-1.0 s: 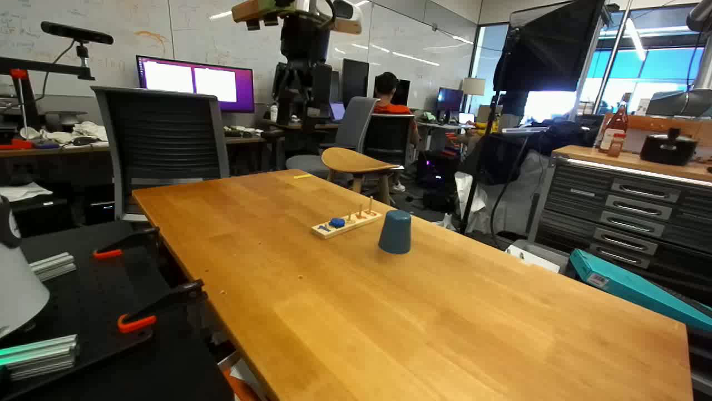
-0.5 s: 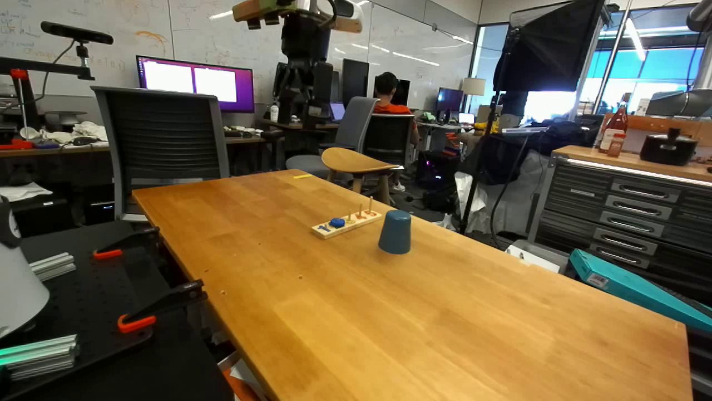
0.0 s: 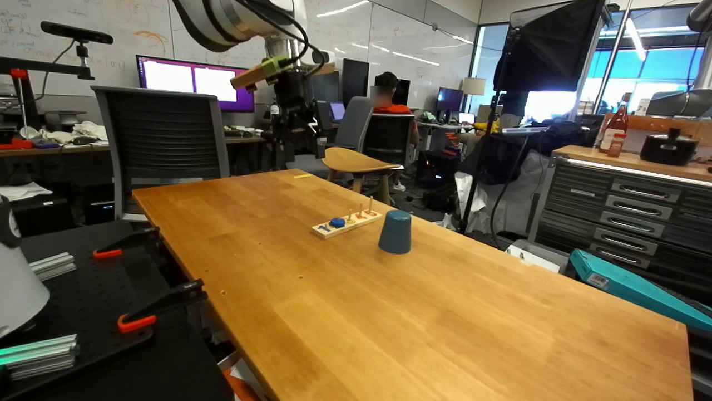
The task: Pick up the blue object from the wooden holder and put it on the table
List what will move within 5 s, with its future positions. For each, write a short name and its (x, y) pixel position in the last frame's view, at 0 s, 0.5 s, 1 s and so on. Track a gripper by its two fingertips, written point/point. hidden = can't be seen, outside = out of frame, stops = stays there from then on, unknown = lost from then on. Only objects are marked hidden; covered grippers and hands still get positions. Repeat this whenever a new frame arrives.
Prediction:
gripper: (320, 158)/(292, 162) (338, 189)/(313, 188) (370, 196)/(347, 191) (373, 204)/(351, 197) (342, 222)/(320, 214) (322, 226)/(300, 218) (327, 221)/(305, 214) (335, 213)/(313, 206) (342, 217)/(320, 210) (338, 223)/(325, 219) (337, 222)/(327, 219)

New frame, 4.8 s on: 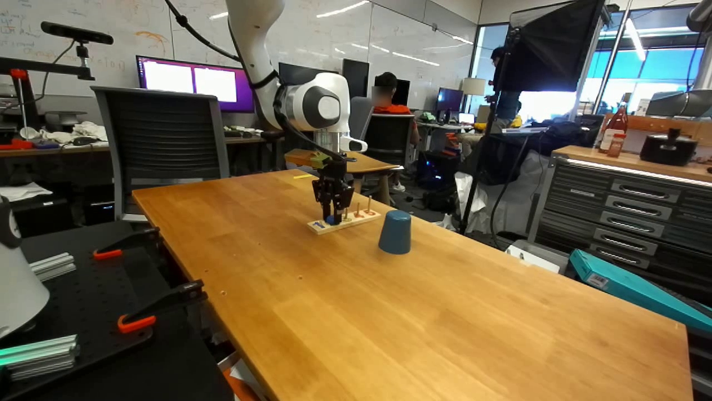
blue ring disc: (333, 221) (334, 207) (332, 211) (313, 231) stops
gripper: (337, 222)/(328, 219) (335, 214)/(326, 211) (344, 205)/(334, 202) (317, 236)/(308, 232) (323, 231)/(306, 224) (342, 167)/(318, 165) (356, 121)/(328, 122) (368, 120)/(339, 121) (382, 137)/(354, 137) (419, 167)/(394, 161) (429, 201)/(405, 193)

